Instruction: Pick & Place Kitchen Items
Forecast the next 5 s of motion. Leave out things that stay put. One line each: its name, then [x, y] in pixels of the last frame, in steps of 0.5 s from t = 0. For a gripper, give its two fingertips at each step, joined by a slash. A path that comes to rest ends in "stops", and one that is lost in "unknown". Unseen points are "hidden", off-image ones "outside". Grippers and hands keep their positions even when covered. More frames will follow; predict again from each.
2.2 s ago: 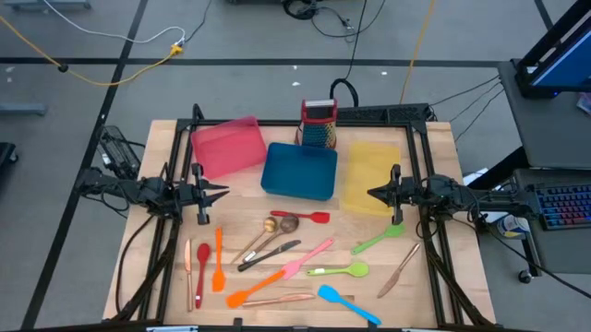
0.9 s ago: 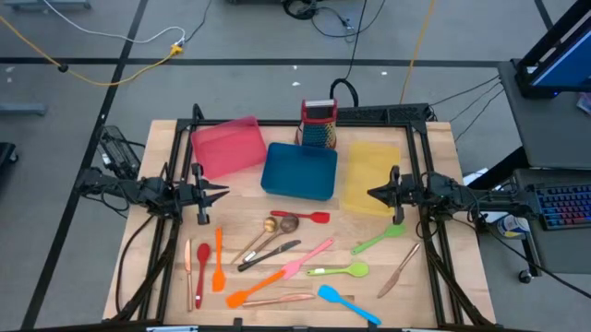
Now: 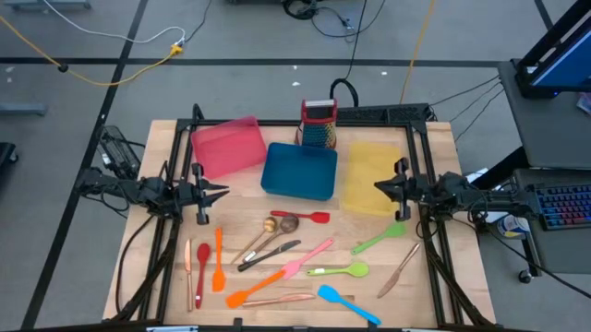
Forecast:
robot's left gripper: [229, 187]/[229, 191] [228, 187]/[229, 190] [228, 187]/[228, 190] [239, 186]/[240, 194] [258, 192]/[259, 200] [254, 214]/[257, 221] [232, 238]/[237, 242] [220, 238]/[226, 241] [211, 239]/[219, 241] stops
robot's right gripper: [373, 187]/[373, 187] [372, 196]/[371, 190] [370, 197]/[369, 191] [367, 195]/[367, 188] [364, 196]/[364, 188] stops

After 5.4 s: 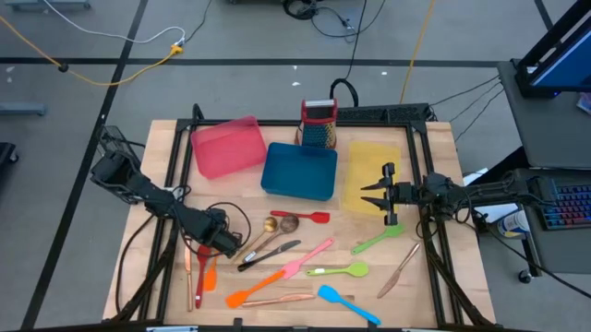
small orange spatula: [214, 261] [217, 256] [224, 247] [231, 238] [238, 236] [243, 233] [248, 231] [251, 230] stops
robot's left gripper: [217, 238]/[220, 239] [223, 234]/[226, 235] [231, 224]/[234, 225] [240, 217]/[243, 218] [248, 216]/[250, 218] [262, 212]/[264, 215] [268, 212]/[270, 215] [258, 213]/[261, 219] [259, 215]/[264, 222] [257, 211]/[262, 218] [258, 212]/[260, 214]
robot's right gripper: [361, 199]/[361, 191] [361, 199]/[361, 191] [354, 198]/[353, 191] [318, 209]/[317, 202] [293, 212]/[293, 206] [284, 209]/[285, 205] [281, 200]/[283, 196] [285, 209]/[285, 201] stops

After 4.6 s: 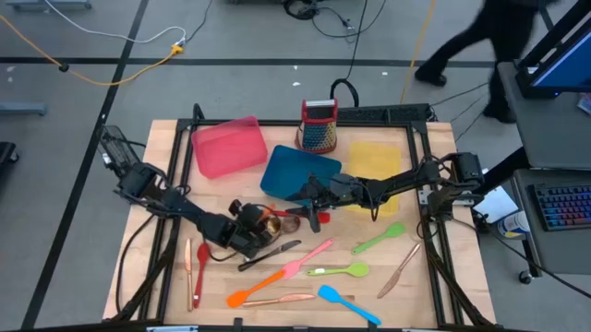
small orange spatula: [253, 228] [253, 227] [253, 227] [256, 227] [259, 228] [259, 228] [259, 224] [260, 219] [264, 218] [268, 223] [272, 222]
robot's left gripper: [256, 212]/[262, 218] [259, 212]/[260, 214] [263, 211]/[265, 213] [270, 211]/[270, 211] [267, 215]/[269, 219] [264, 214]/[268, 222] [265, 215]/[266, 217] [267, 212]/[268, 214] [273, 213]/[274, 215] [282, 220]/[282, 222] [283, 218]/[283, 220]
robot's right gripper: [285, 210]/[285, 200] [285, 209]/[285, 199] [285, 210]/[285, 200] [285, 209]/[285, 199] [289, 222]/[287, 211] stops

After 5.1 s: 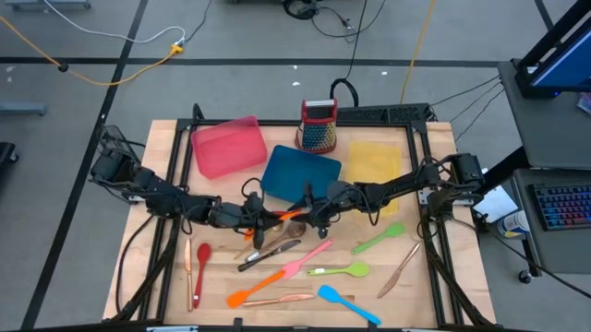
small orange spatula: [272, 222] [272, 226] [275, 231] [285, 226] [293, 207] [301, 185] [303, 173] [298, 172] stops
robot's left gripper: [283, 219]/[283, 221] [283, 221]/[284, 224] [283, 219]/[284, 224] [282, 210]/[283, 218] [274, 202]/[275, 211] [273, 199]/[275, 208] [273, 198]/[274, 207] [273, 198]/[274, 207] [271, 199]/[273, 208] [267, 205]/[269, 213] [265, 219]/[266, 227]
robot's right gripper: [290, 218]/[287, 211] [290, 221]/[289, 219] [292, 226]/[291, 225] [297, 224]/[297, 222] [318, 194]/[318, 192] [313, 180]/[313, 178] [312, 168]/[313, 167] [311, 174]/[312, 170] [310, 173]/[311, 165] [304, 185]/[305, 175] [309, 232]/[306, 223]

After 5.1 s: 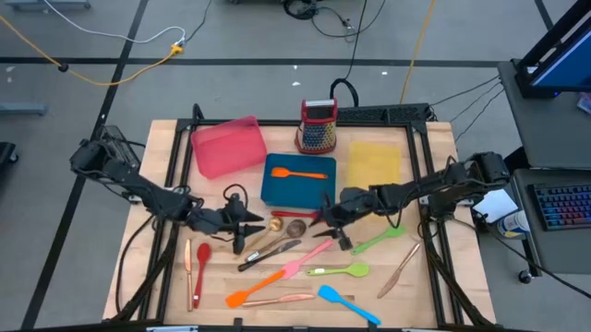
pink spatula: [305, 259] [305, 259] [305, 259] [305, 259] [304, 257] [304, 255] [304, 254] [304, 254] [305, 252] [306, 249] [306, 247]
robot's left gripper: [264, 220]/[266, 228] [275, 228]/[276, 236] [291, 230]/[291, 241] [291, 226]/[292, 241] [291, 228]/[292, 244] [296, 244]/[295, 259] [299, 241]/[298, 255] [302, 247]/[300, 260] [301, 248]/[298, 260] [295, 247]/[294, 259] [294, 249]/[293, 258]
robot's right gripper: [313, 237]/[309, 228] [325, 251]/[322, 243] [329, 248]/[326, 240] [324, 250]/[321, 243] [325, 249]/[324, 244] [326, 249]/[325, 247] [325, 250]/[324, 248] [321, 249]/[320, 247] [319, 248]/[318, 245] stops

